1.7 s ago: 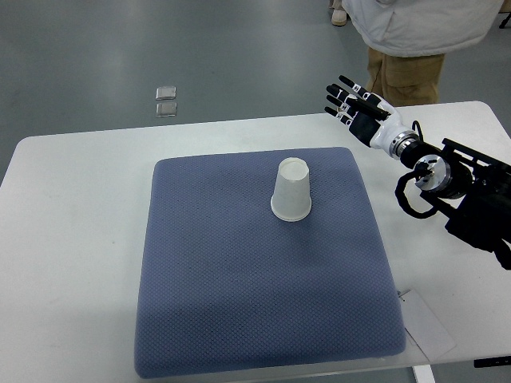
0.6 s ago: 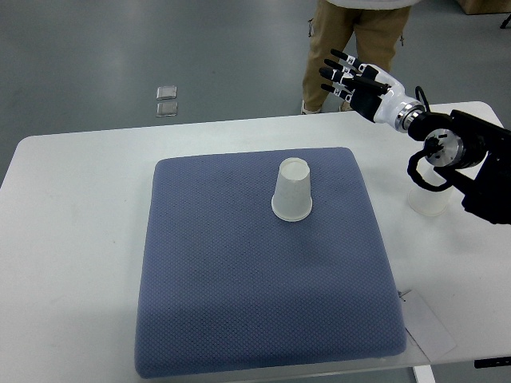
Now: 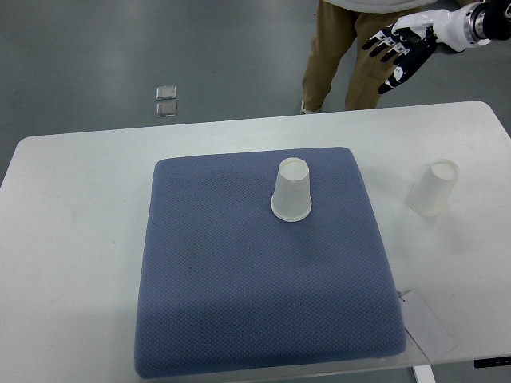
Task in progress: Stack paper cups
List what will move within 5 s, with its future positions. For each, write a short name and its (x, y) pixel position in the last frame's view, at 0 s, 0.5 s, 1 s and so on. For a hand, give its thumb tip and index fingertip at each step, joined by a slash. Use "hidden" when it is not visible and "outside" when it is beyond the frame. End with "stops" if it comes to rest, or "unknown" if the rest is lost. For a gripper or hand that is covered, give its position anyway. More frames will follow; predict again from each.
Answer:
black and white robot hand: (381, 91)/(363, 48) (401, 111)/(366, 73) (409, 125)/(364, 90) (419, 139)/(379, 102) (442, 161)/(410, 125) (442, 182)/(418, 144) (446, 188)/(426, 149) (448, 191)/(431, 154) (448, 194)/(431, 158) (441, 195)/(426, 162) (440, 192)/(427, 167)

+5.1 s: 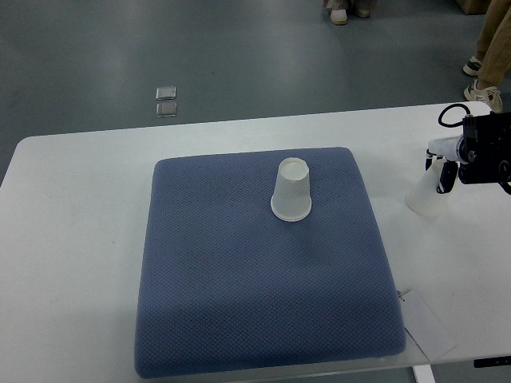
white paper cup: (432, 188) (442, 175) (447, 121) (447, 43) (419, 35) (348, 59) (292, 102) (281, 125) (281, 135) (283, 144) (289, 147)
black and white robot hand: (440, 191)/(427, 168) (450, 179)/(438, 155) (456, 123)/(442, 99) (464, 38)/(442, 11) (435, 28)/(413, 3) (361, 55)/(337, 32) (302, 100)/(277, 78) (290, 124)/(266, 102) (290, 135)/(267, 113) (292, 144)/(269, 123) (298, 146)/(276, 126)

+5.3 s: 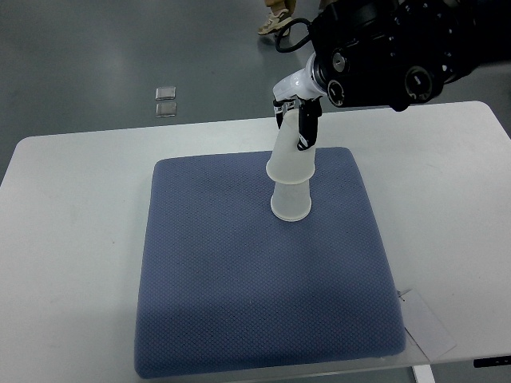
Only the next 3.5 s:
white paper cup: (292, 148) (294, 150) (295, 153) (292, 180) (291, 185) stops
black and white robot hand: (301, 148)/(279, 128) (303, 150)/(281, 129) (303, 152)/(282, 132) (303, 151)/(280, 128) (306, 134)/(284, 107) (293, 65)/(288, 34) (321, 62)/(316, 35) (359, 74)/(350, 53)

